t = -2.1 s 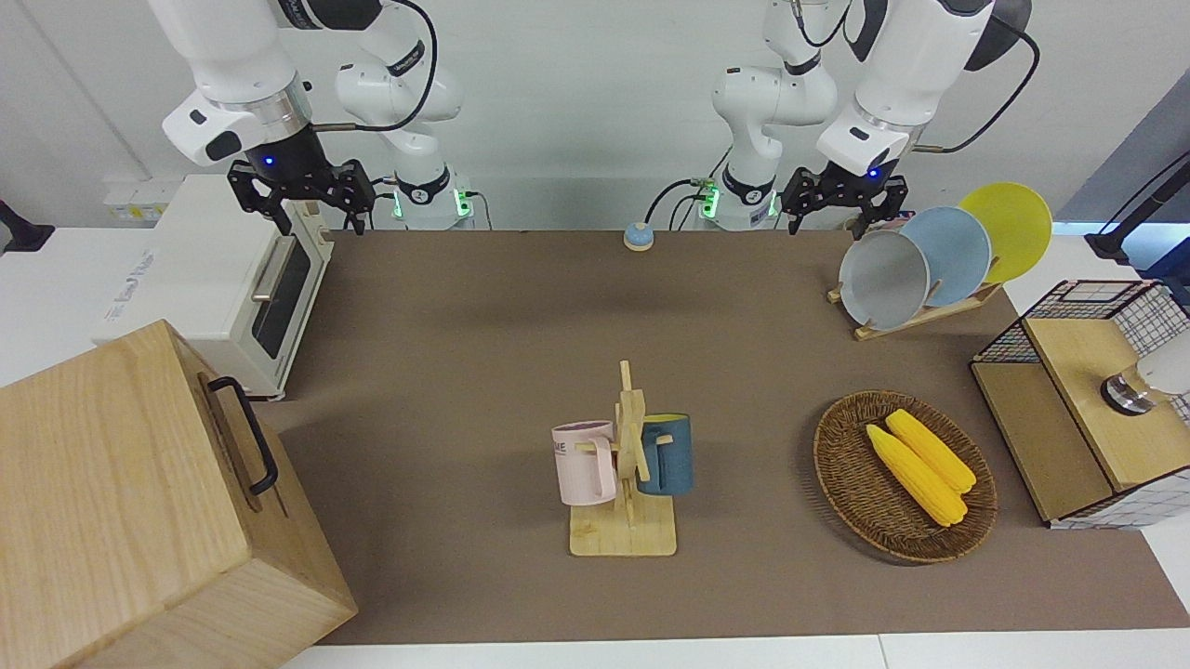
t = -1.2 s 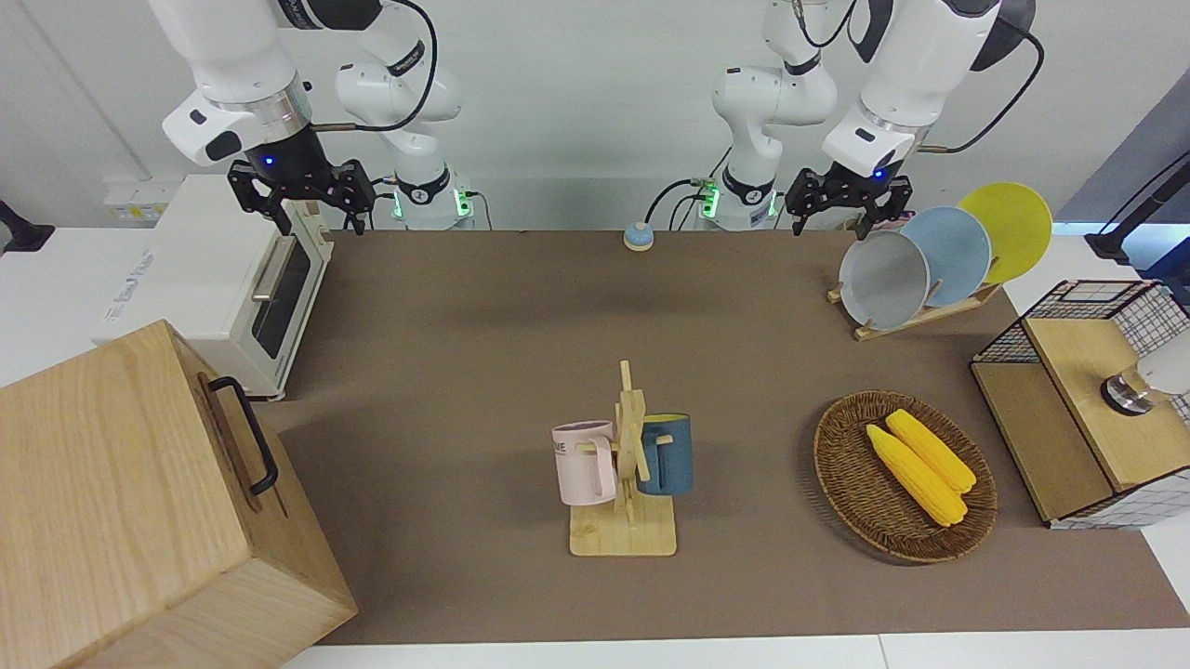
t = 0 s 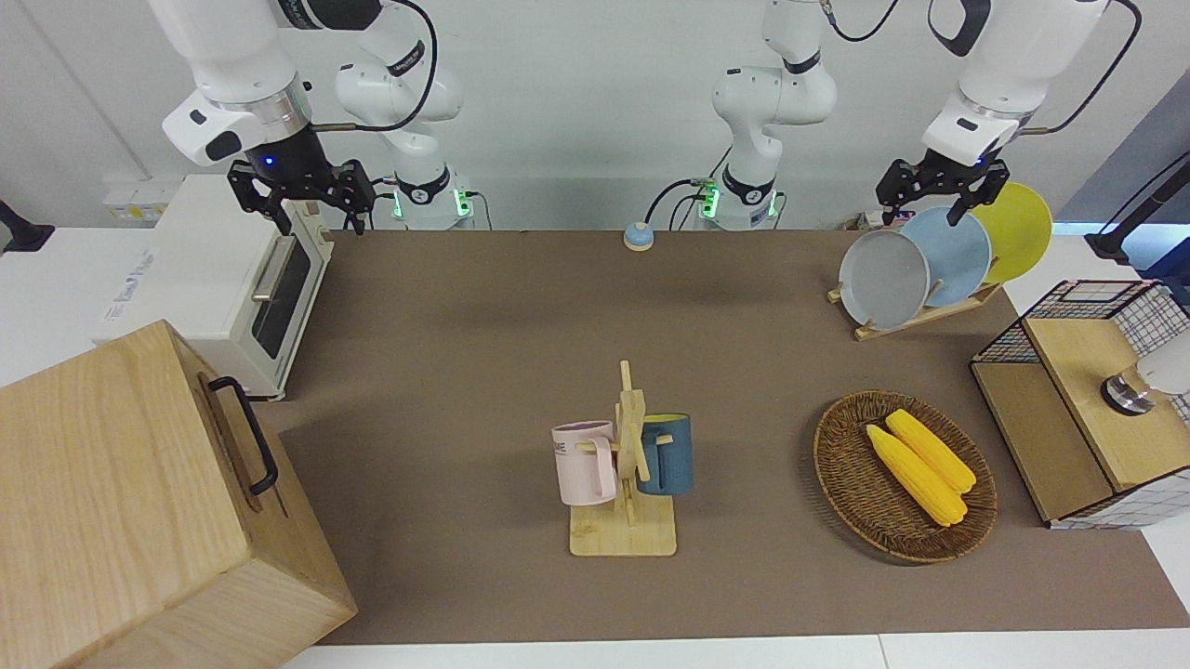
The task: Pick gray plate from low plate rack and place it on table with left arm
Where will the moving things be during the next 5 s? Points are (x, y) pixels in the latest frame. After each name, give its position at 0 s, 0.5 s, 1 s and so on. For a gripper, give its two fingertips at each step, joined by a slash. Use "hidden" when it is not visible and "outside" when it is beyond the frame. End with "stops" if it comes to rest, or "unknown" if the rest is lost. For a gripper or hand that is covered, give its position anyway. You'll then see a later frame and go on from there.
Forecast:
gray plate: (883, 279) (883, 279) (883, 279) (883, 279) (883, 279) (883, 279) (884, 278) (894, 268) (903, 259) (905, 251) (863, 229)
robot's left gripper: (891, 222)/(951, 222) (900, 224)/(958, 224) (889, 235)/(943, 235) (893, 253)/(945, 252) (882, 269)/(931, 268) (884, 271)/(927, 270) (900, 274)/(905, 273) (901, 272)/(905, 272) (915, 256)/(919, 256) (924, 229)/(929, 229) (882, 222)/(886, 222)

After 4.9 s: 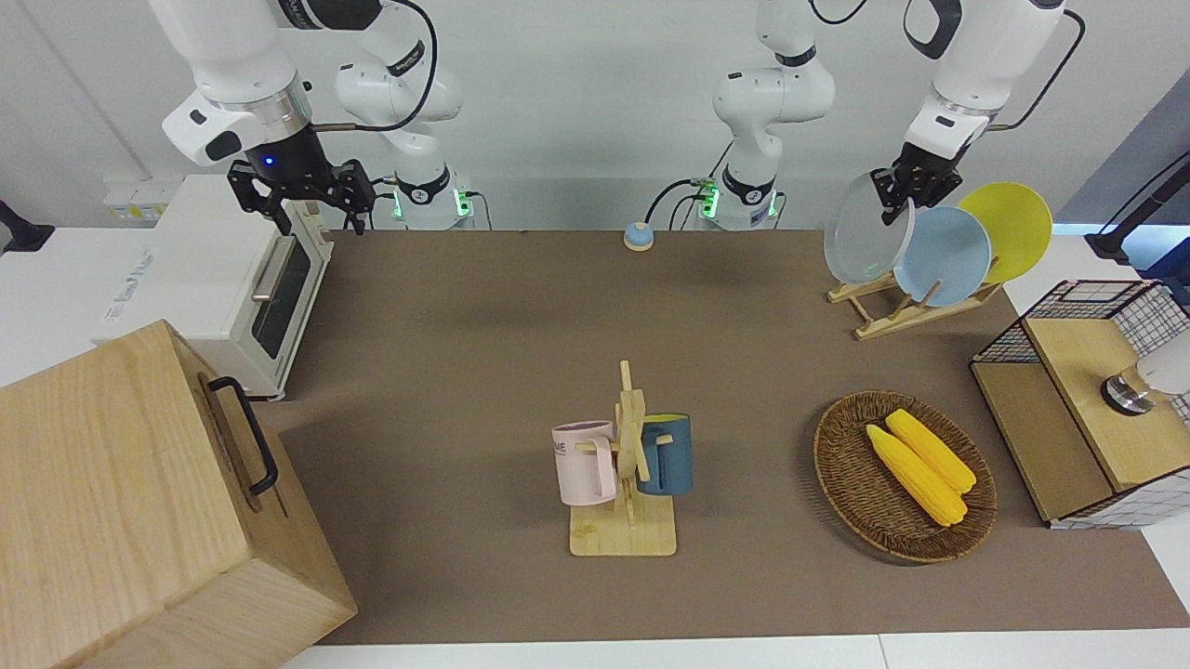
gray plate: (868, 229) (830, 229) (788, 243) (767, 265) (759, 277) (747, 281) (747, 288) (750, 291) (752, 295) (752, 304) (751, 316)
robot's left gripper: (887, 222)/(891, 222) (849, 224)/(853, 224) (810, 241)/(813, 242) (787, 265)/(790, 266) (778, 278)/(780, 279) (766, 285)/(768, 286) (765, 292)/(768, 294) (760, 288)/(774, 299) (760, 282)/(787, 303) (772, 286)/(802, 306) (775, 289)/(810, 305)

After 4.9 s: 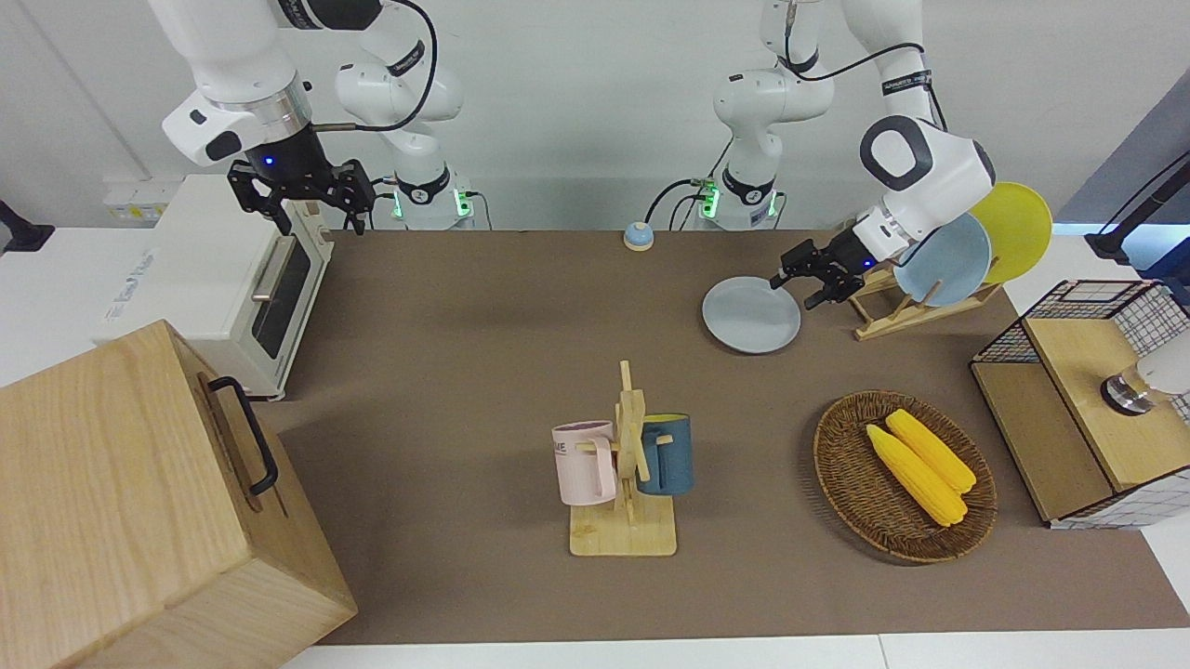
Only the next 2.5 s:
robot's left gripper: (774, 288)/(808, 306) (782, 278)/(824, 289) (807, 251)/(856, 256) (823, 238)/(875, 241) stops

